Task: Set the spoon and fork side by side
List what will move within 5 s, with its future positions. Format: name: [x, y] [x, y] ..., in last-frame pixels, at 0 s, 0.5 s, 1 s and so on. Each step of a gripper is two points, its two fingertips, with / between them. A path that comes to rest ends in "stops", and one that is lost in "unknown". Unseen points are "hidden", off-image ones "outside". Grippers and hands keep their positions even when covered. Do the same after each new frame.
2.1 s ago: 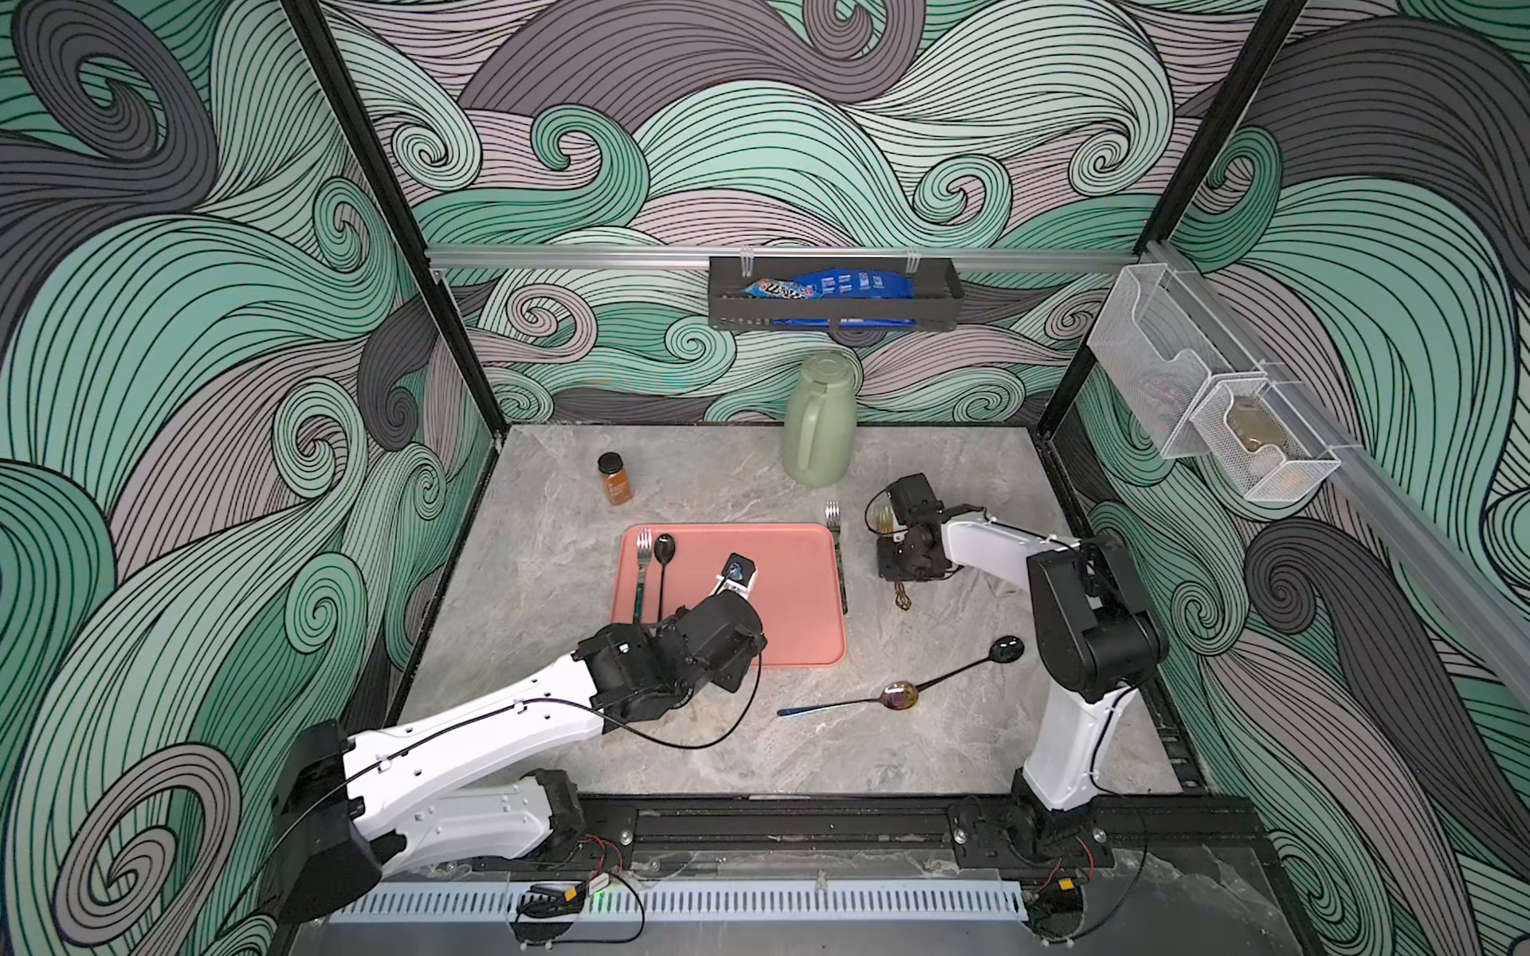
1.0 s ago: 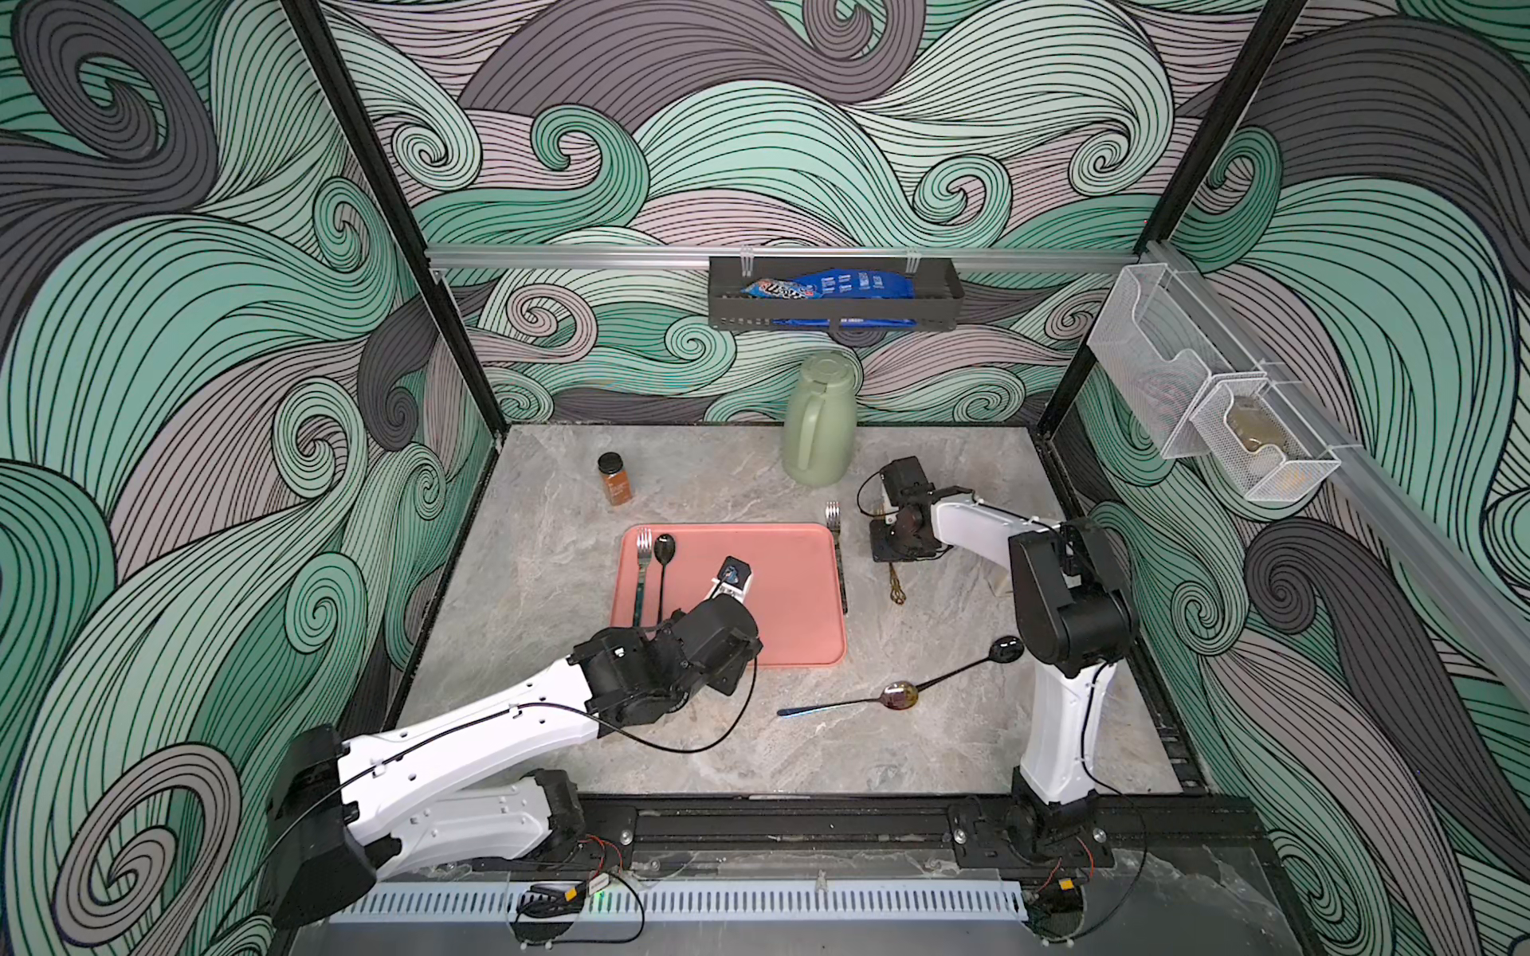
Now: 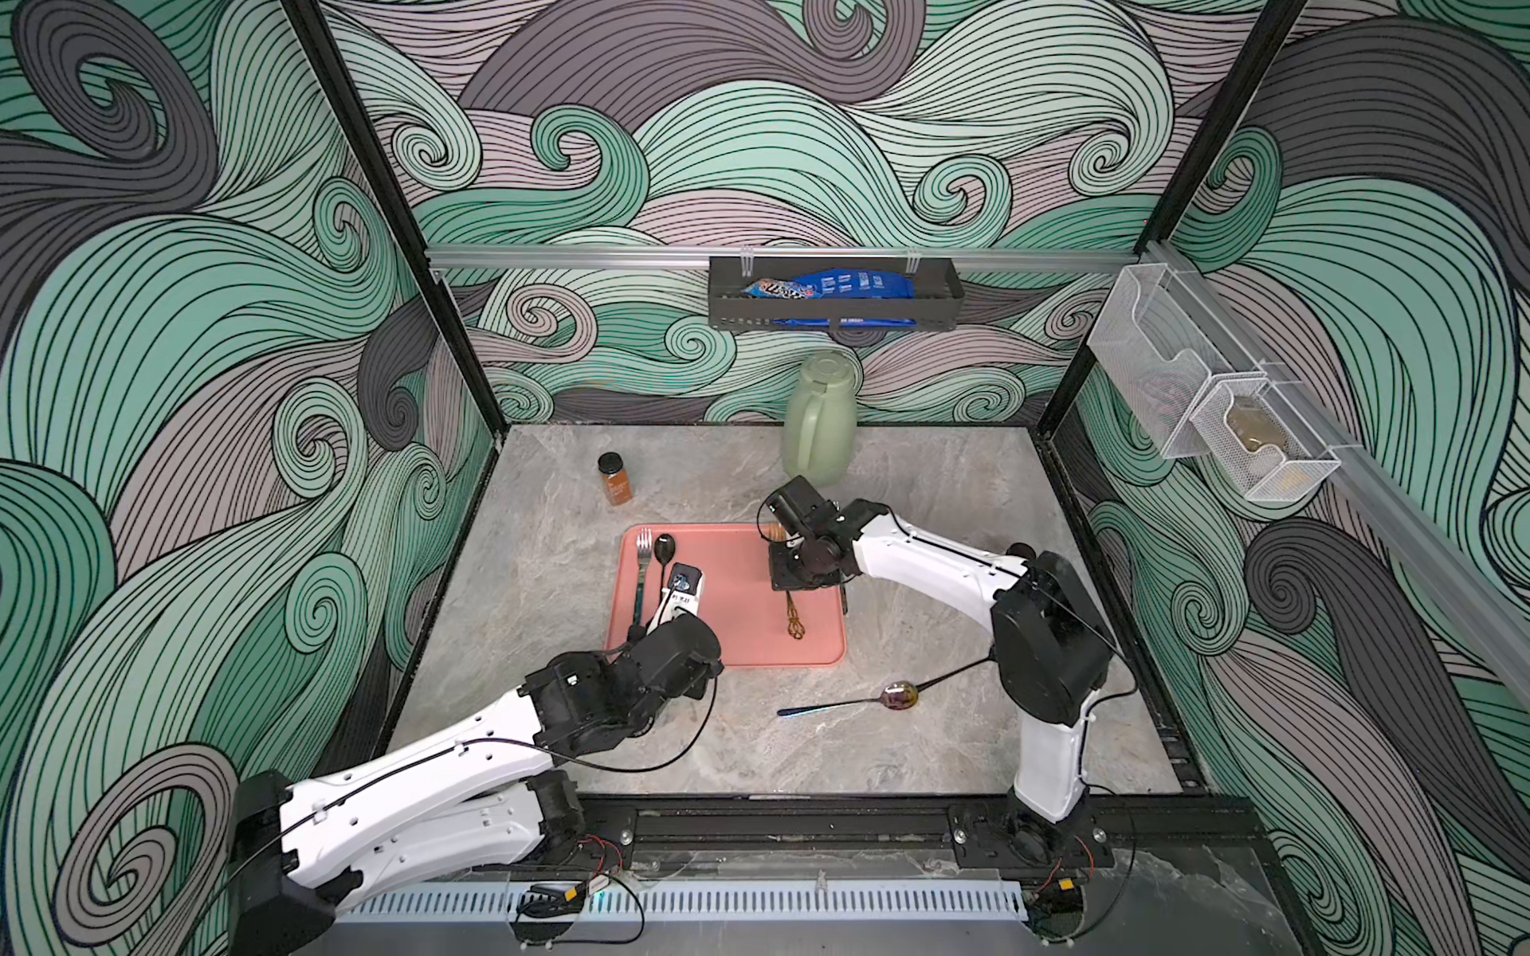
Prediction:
gold fork: [787, 586] [750, 602] [739, 607] [742, 609] [743, 609] [731, 601] [708, 594] stops
robot's left gripper: [683, 627]/[704, 633] [670, 635]/[692, 640] [686, 637]/[710, 642] [730, 623]/[750, 626] [736, 616]/[754, 618] [731, 611]/[735, 612] [699, 605]/[703, 605] [692, 610]/[704, 610] [721, 618]/[737, 622] [823, 706]/[840, 733] [844, 701]/[861, 735]
robot's right gripper: [787, 575]/[788, 575] [740, 601]/[749, 601] [775, 566]/[797, 567] [853, 576]/[872, 580] [869, 574]/[887, 578] [878, 577]/[896, 581] [881, 579]/[899, 582] [887, 581]/[907, 586] [916, 581]/[938, 588] [928, 588]/[949, 596] [929, 587]/[951, 595]

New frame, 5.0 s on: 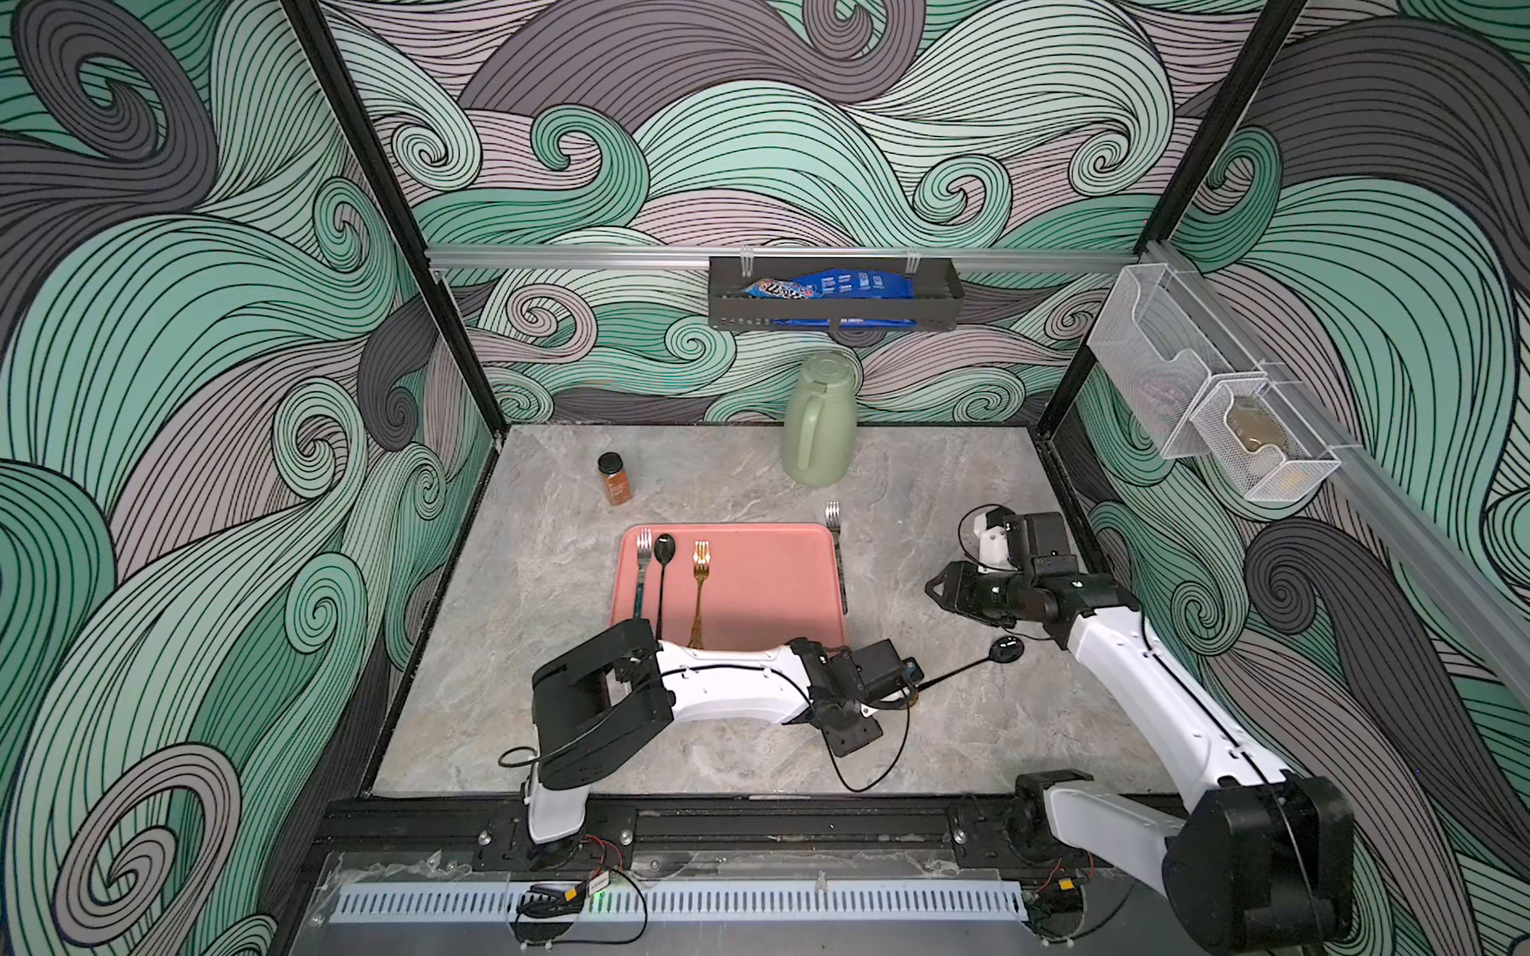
iridescent spoon with blue handle: hidden [853, 701] [853, 707] [846, 664] [752, 596] [726, 600] stops
robot's left gripper: [845, 701]/[861, 735] [843, 702]/[855, 722] [851, 712]/[853, 715] [842, 664]/[844, 666] [752, 589]/[754, 590] [726, 598]/[728, 598] [720, 598]/[725, 598] [714, 572]/[734, 571] [682, 596]/[705, 595] stops
robot's right gripper: [929, 587]/[951, 595] [941, 584]/[962, 593] [941, 584]/[962, 593] [949, 581]/[968, 590] [944, 596]/[963, 607] [939, 621]/[960, 635] [927, 606]/[949, 618] [871, 558]/[892, 564] [844, 560]/[866, 562] [846, 566]/[868, 568] [831, 568]/[853, 569]

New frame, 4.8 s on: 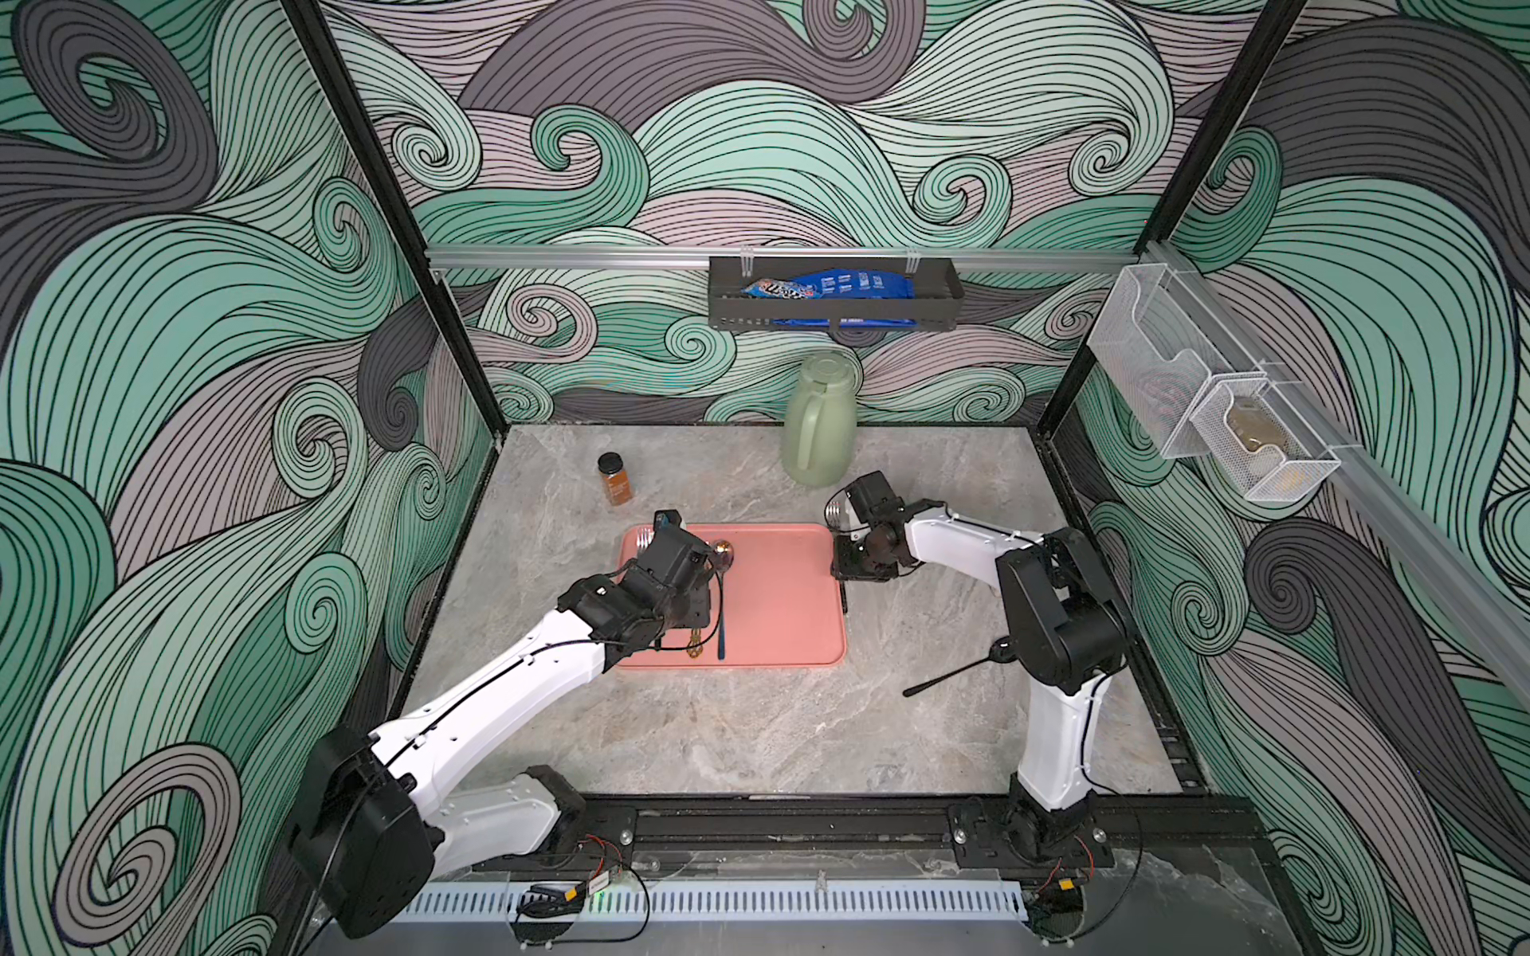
silver fork with dark handle: [839, 557] [839, 557] [839, 557] [837, 557] [832, 557] [830, 558] [794, 575] [758, 591] stops
robot's left gripper: [676, 594]/[701, 593] [669, 596]/[695, 595] [668, 597]/[694, 596] [666, 600]/[693, 599] [661, 599]/[689, 599] [659, 602]/[688, 602] [656, 598]/[685, 597] stops
robot's right gripper: [836, 569]/[858, 570] [834, 569]/[849, 569] [852, 558]/[869, 560] [842, 566]/[858, 567] [828, 567]/[845, 568] [837, 567]/[841, 567] [837, 565]/[842, 565] [757, 600]/[762, 600] [755, 601]/[759, 601] [759, 597]/[765, 598] [803, 586]/[827, 589]

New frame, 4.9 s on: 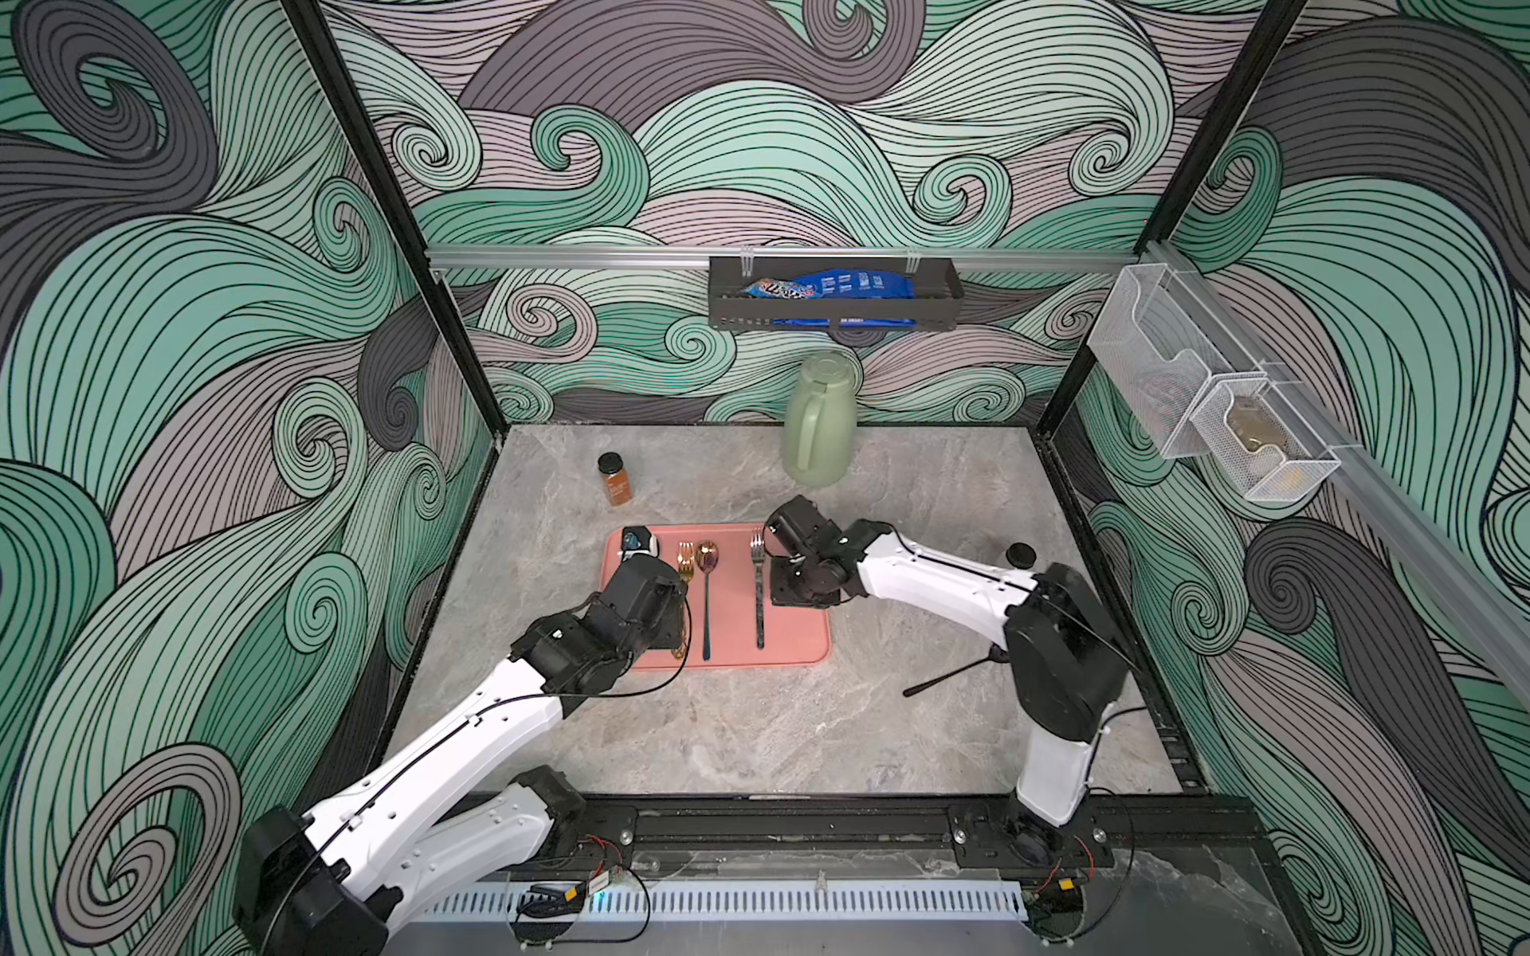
black spoon: [966, 667] [967, 670] [968, 674] [968, 674] [968, 674] [957, 668] [920, 655] [887, 632] [837, 603] [792, 593] [784, 591]
robot's left gripper: [645, 604]/[676, 603] [663, 611]/[693, 611] [664, 613]/[694, 613] [675, 615]/[704, 616] [678, 620]/[707, 620] [671, 624]/[700, 624] [664, 621]/[693, 621] stops
robot's right gripper: [777, 588]/[799, 590] [925, 628]/[957, 643] [944, 630]/[970, 644] [944, 630]/[982, 653] [957, 659]/[992, 688] [957, 661]/[966, 668] [915, 654]/[917, 655] [897, 629]/[898, 629] [843, 595]/[844, 595] [791, 590]/[791, 590] [785, 588]/[785, 588]

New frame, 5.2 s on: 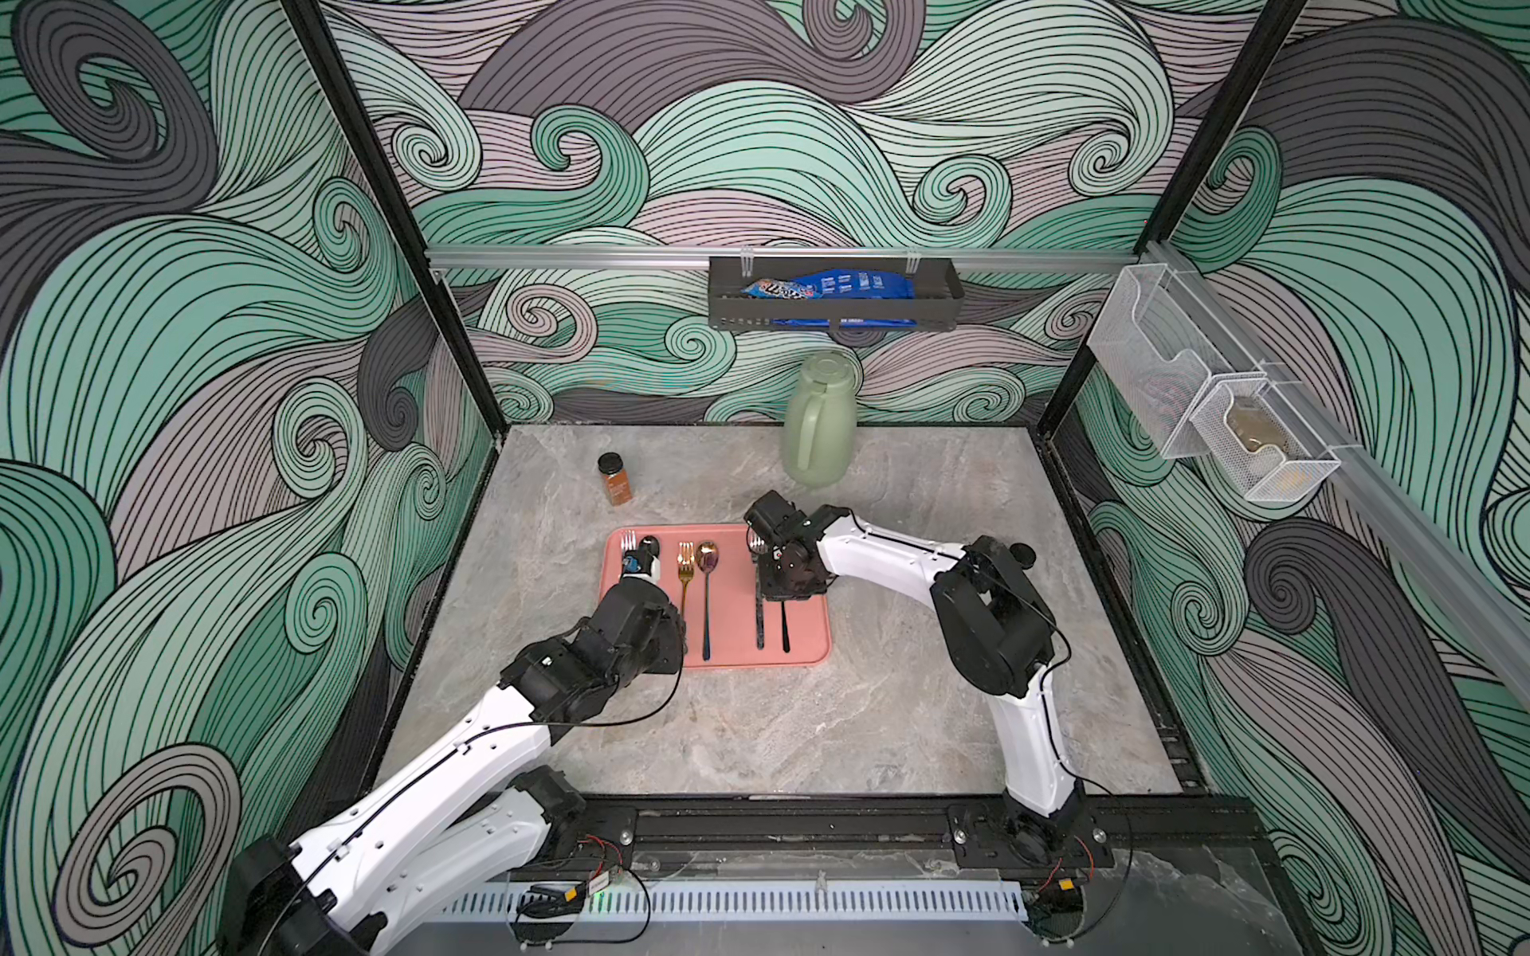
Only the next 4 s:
robot's left gripper: [653, 627]/[683, 627] [650, 626]/[681, 626] [647, 625]/[678, 625] [645, 624]/[677, 624] [641, 626]/[674, 626] [640, 624]/[672, 624] [638, 617]/[672, 618] [569, 570]/[621, 564] [534, 579]/[587, 569]
robot's right gripper: [780, 588]/[788, 588] [782, 584]/[796, 584] [774, 582]/[793, 581] [778, 585]/[788, 584] [782, 585]/[788, 584] [782, 584]/[788, 582] [776, 583]/[794, 580] [830, 528]/[878, 524] [929, 566]/[987, 566]

